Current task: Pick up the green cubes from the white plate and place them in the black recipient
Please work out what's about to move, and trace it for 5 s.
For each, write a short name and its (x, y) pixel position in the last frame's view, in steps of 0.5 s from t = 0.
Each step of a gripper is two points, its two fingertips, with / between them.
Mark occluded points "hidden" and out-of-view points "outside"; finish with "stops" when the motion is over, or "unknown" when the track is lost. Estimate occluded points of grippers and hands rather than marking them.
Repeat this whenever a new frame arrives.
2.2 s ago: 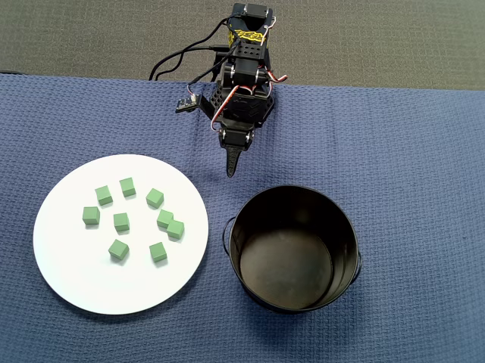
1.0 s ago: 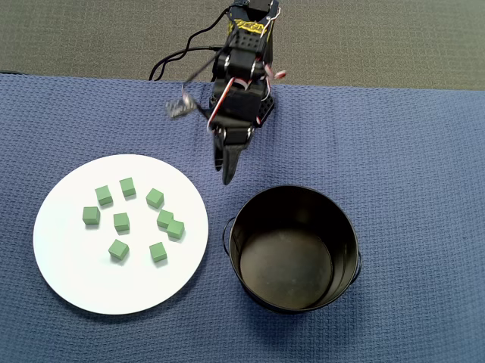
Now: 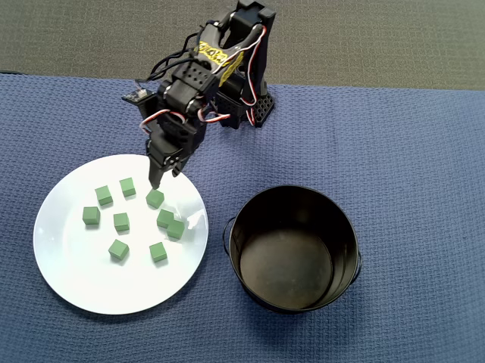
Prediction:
green cube: (155, 198) (155, 198) (155, 199) (155, 199) (163, 185) (171, 172) (220, 201) (298, 259) (324, 255) stops
gripper: (174, 180)/(166, 185) (170, 189)/(161, 199) (162, 188)/(153, 199) (159, 193)/(152, 202) (159, 196)/(155, 201) (162, 177)/(161, 180) (227, 190)/(227, 192) (293, 223)/(297, 240) (167, 197)/(164, 204) (148, 205)/(142, 216) (168, 203)/(158, 222)

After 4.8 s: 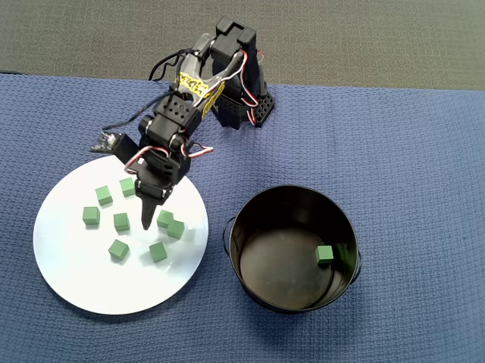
green cube: (175, 229) (175, 229) (176, 230) (176, 230) (175, 230) (175, 229) (174, 229) (174, 221) (194, 201) (280, 224) (298, 256)
gripper: (161, 204)/(152, 223) (172, 205)/(164, 222) (173, 214)/(167, 231) (175, 220)/(170, 235) (174, 222)/(171, 234) (176, 222)/(174, 229) (177, 224)/(176, 228) (178, 222)/(177, 225) (185, 193)/(184, 195) (289, 225)/(290, 227) (261, 220)/(262, 235)

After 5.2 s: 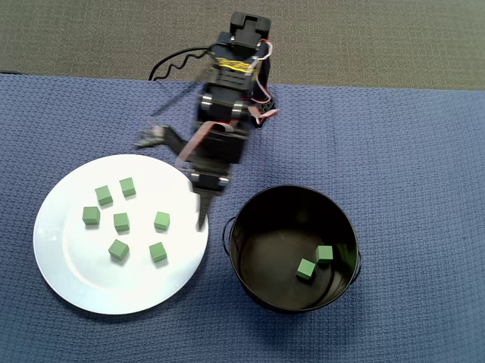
green cube: (162, 221) (162, 221) (162, 221) (162, 221) (162, 221) (161, 222) (156, 214) (192, 208) (237, 218) (268, 235) (294, 250)
gripper: (205, 211)/(203, 224) (155, 198)/(156, 212) (157, 199)/(157, 215) (156, 207)/(154, 222) (157, 212)/(154, 225) (163, 218)/(161, 228) (163, 218)/(163, 221) (166, 192)/(165, 195) (288, 220)/(289, 222) (266, 212)/(272, 227) (165, 188)/(170, 204)

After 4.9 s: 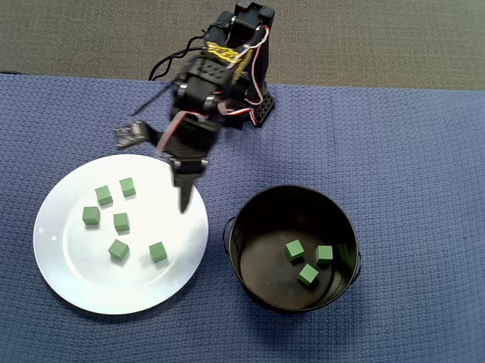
green cube: (308, 275) (308, 275) (308, 275) (308, 275) (308, 275) (308, 275) (308, 275) (308, 275) (306, 279) (304, 283) (303, 285)
green cube: (294, 250) (294, 250) (294, 250) (294, 250) (294, 250) (294, 250) (294, 250) (294, 250) (295, 255) (296, 261) (297, 265)
green cube: (127, 187) (127, 187) (127, 187) (127, 187) (127, 186) (126, 184) (150, 185) (212, 199) (240, 218) (268, 237) (284, 248)
gripper: (177, 192)/(182, 207) (140, 175)/(148, 190) (124, 170)/(132, 185) (121, 177)/(127, 191) (117, 181)/(121, 192) (122, 181)/(124, 187) (123, 181)/(124, 184) (215, 201)/(216, 203) (287, 214)/(301, 230) (169, 185)/(172, 195) (146, 176)/(149, 193)

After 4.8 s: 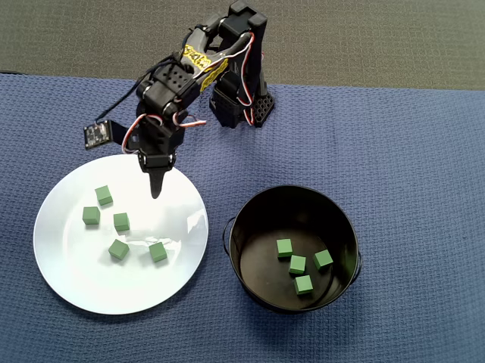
green cube: (104, 195) (104, 195) (104, 195) (103, 195) (102, 196) (102, 197) (102, 197) (102, 197) (102, 197) (102, 196) (97, 182)
gripper: (150, 177)/(153, 191) (140, 179)/(143, 196) (122, 189)/(124, 205) (115, 192)/(118, 208) (109, 196)/(111, 211) (112, 189)/(116, 204) (107, 188)/(112, 203) (103, 191)/(109, 205) (99, 193)/(104, 206) (97, 194)/(100, 200) (95, 192)/(96, 194)

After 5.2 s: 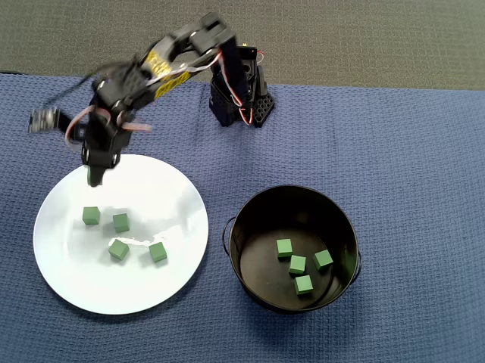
green cube: (95, 176) (191, 202) (306, 257) (316, 270) (322, 278) stops
green cube: (121, 222) (121, 222) (121, 222) (121, 222) (121, 222) (121, 222) (121, 222) (121, 222) (121, 223) (120, 220) (112, 201)
gripper: (93, 176)/(93, 178) (196, 201)/(196, 203) (290, 223)/(299, 241) (155, 207)/(153, 224) (125, 203)/(127, 221) (108, 200)/(114, 217) (107, 204)/(108, 219) (112, 210)/(113, 226) (121, 216)/(122, 230) (123, 218)/(124, 226) (123, 218)/(123, 221)

